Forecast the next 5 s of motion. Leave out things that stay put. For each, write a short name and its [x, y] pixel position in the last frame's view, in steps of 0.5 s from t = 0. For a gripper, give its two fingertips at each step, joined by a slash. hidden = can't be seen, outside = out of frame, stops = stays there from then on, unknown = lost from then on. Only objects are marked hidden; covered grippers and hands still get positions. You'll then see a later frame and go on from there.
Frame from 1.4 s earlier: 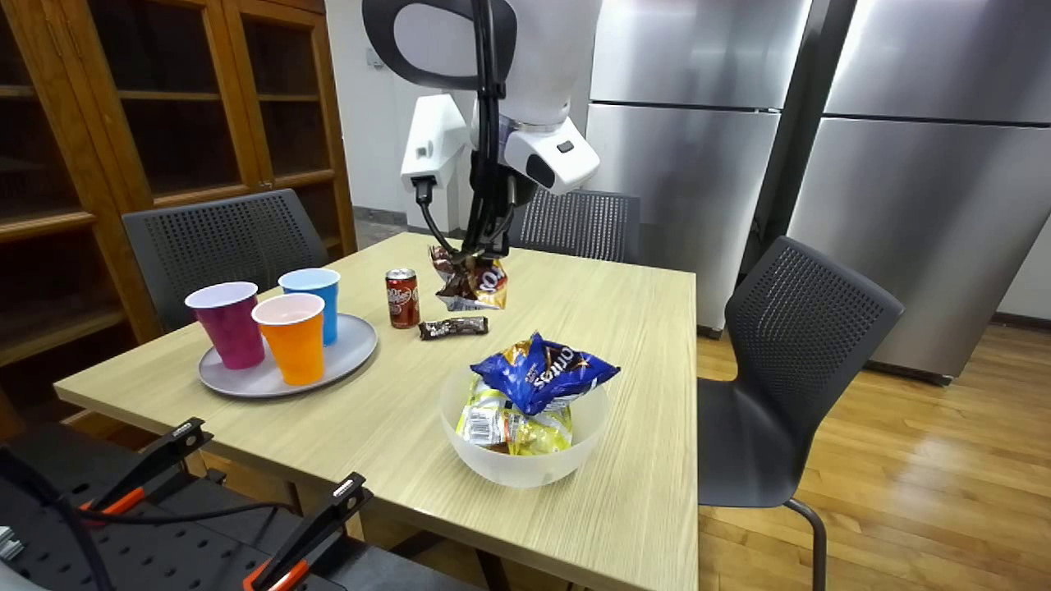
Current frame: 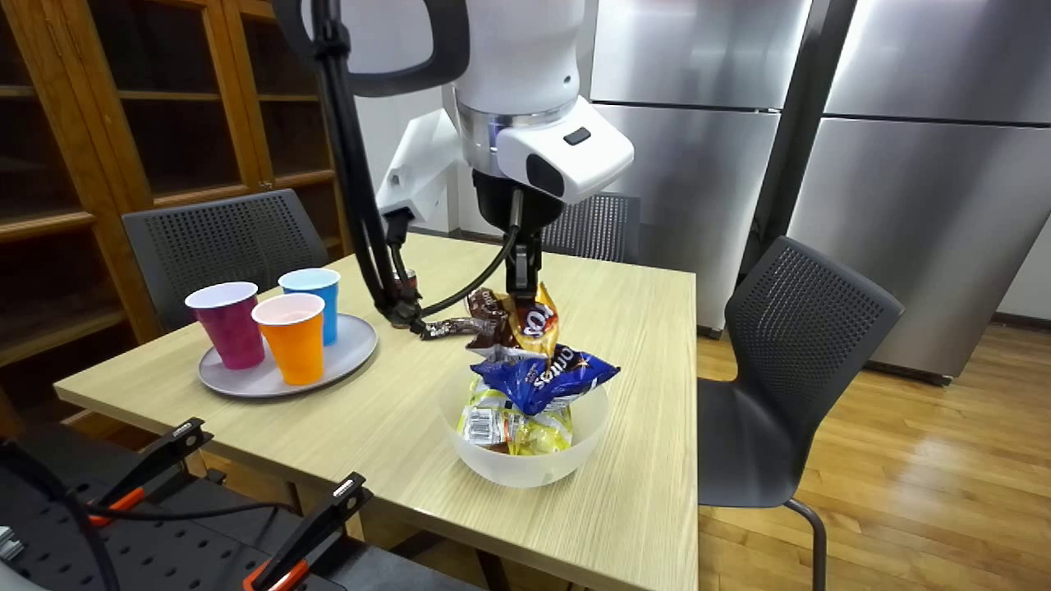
orange and brown Fritos bag: [512, 323] [516, 340] [519, 357] [522, 373] [526, 384] [530, 395] stops
gripper: [525, 305]/[525, 304] [532, 321]/[532, 320] [528, 340]/[528, 340] [536, 359]/[536, 358] [539, 373]/[539, 373] [544, 384]/[544, 383] [546, 389]/[547, 385] [549, 395]/[551, 363] [560, 387]/[561, 336] [568, 360]/[564, 312] [555, 330]/[543, 288]

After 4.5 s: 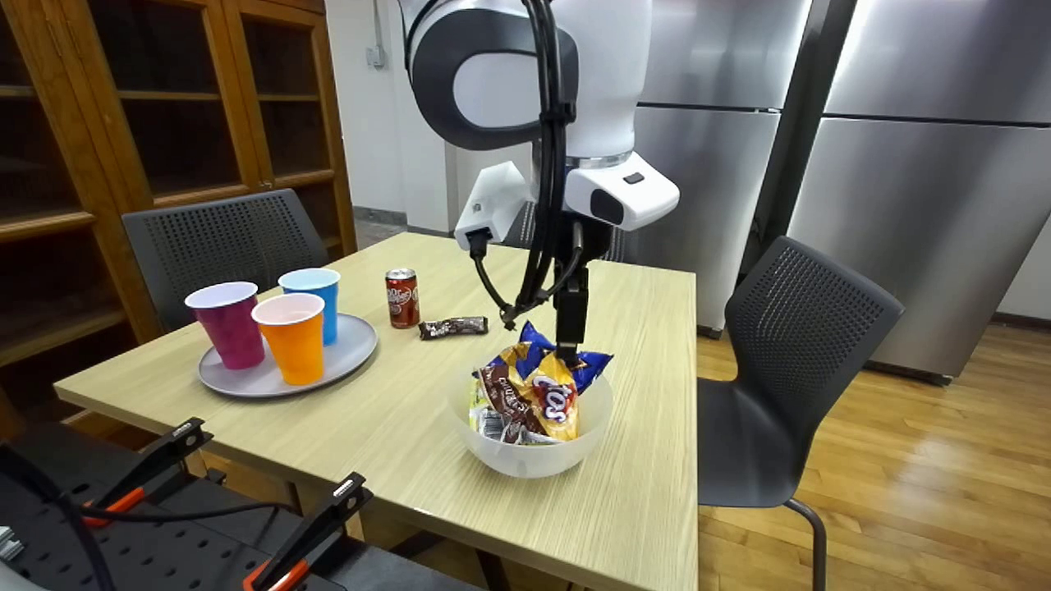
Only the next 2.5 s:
gripper: [568, 358]/[563, 310] [553, 328]/[541, 286] [517, 308]/[497, 273] [492, 306]/[460, 281] [474, 309]/[435, 290] [470, 314]/[429, 296]

